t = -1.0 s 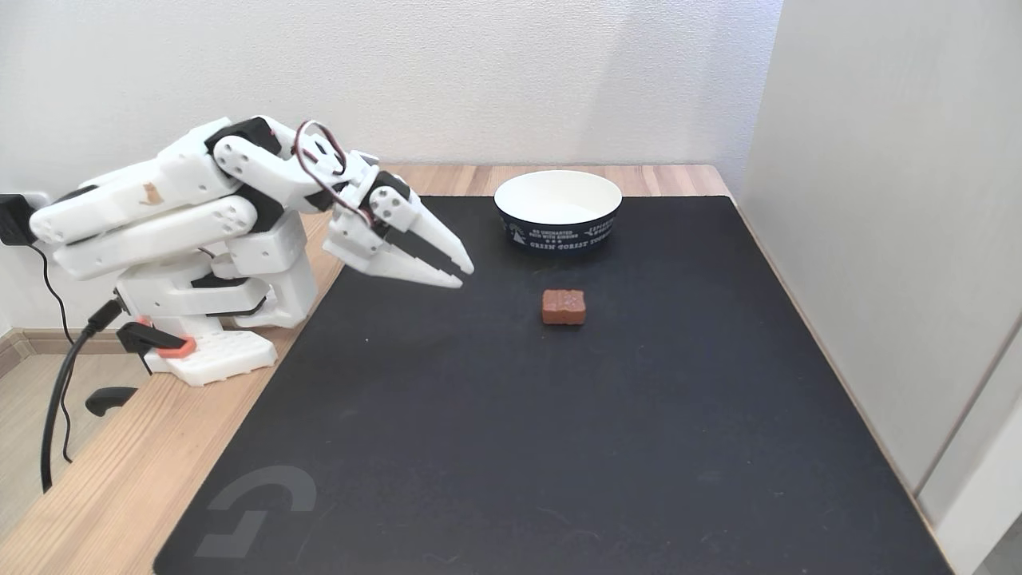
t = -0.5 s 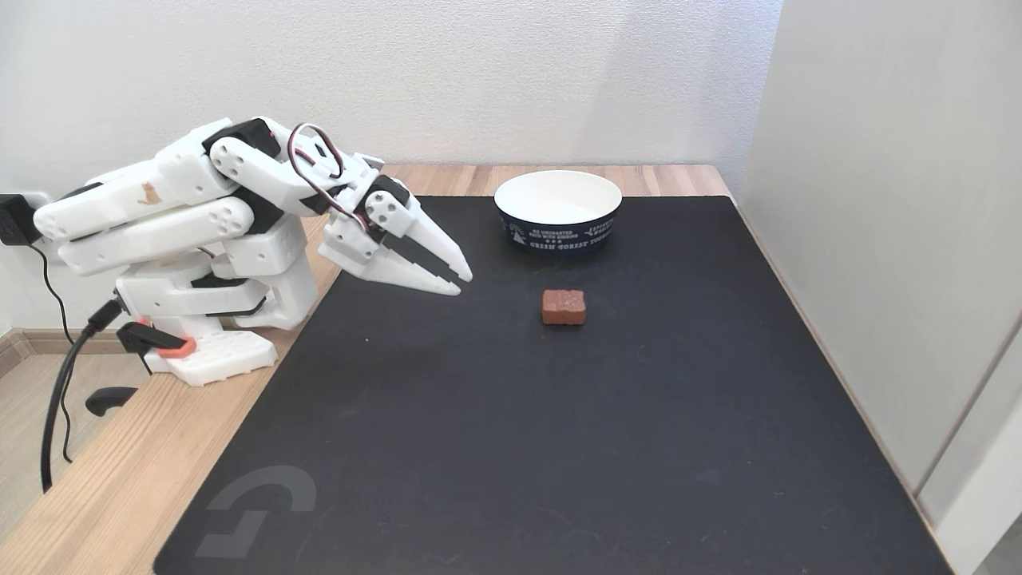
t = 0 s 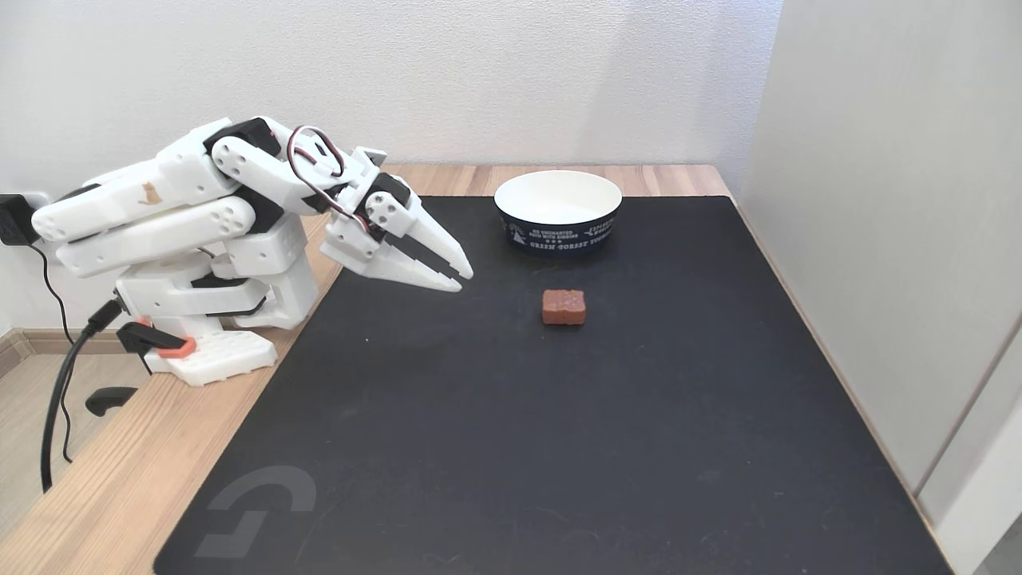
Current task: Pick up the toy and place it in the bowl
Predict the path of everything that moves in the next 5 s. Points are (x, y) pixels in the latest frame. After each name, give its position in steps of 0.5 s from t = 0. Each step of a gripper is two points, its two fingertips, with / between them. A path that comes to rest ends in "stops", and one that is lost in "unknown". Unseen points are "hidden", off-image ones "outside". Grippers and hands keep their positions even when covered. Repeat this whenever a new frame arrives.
small brown toy brick: (564, 307) (564, 307) (564, 307) (564, 307) (564, 307) (564, 307) (564, 307) (564, 307) (562, 308) (567, 268) (568, 121)
gripper: (463, 288)/(464, 287) (457, 297)/(480, 272) (455, 298)/(489, 265) (450, 297)/(496, 254) (449, 247)/(509, 209) (486, 283)/(559, 287) (526, 297)/(595, 302) (517, 318)/(583, 328) (534, 319)/(557, 321) (559, 294)/(570, 294) (554, 119)/(561, 112)

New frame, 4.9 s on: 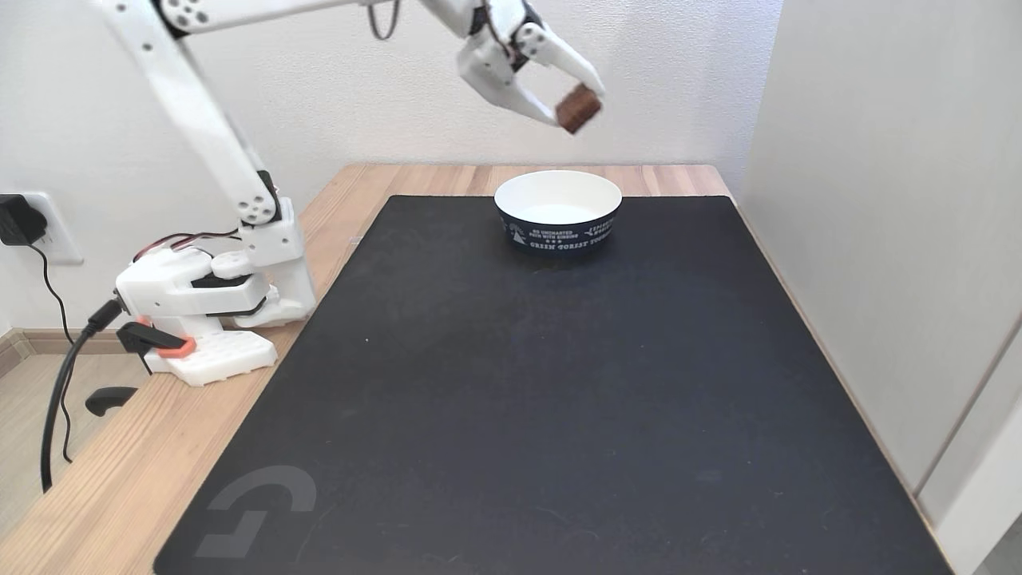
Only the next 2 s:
small brown toy brick: (578, 109) (529, 169) (589, 220) stops
gripper: (570, 124)/(578, 117) (525, 177)/(531, 171) (519, 185)/(554, 157) (524, 203)/(525, 202) (472, 279)/(472, 279)

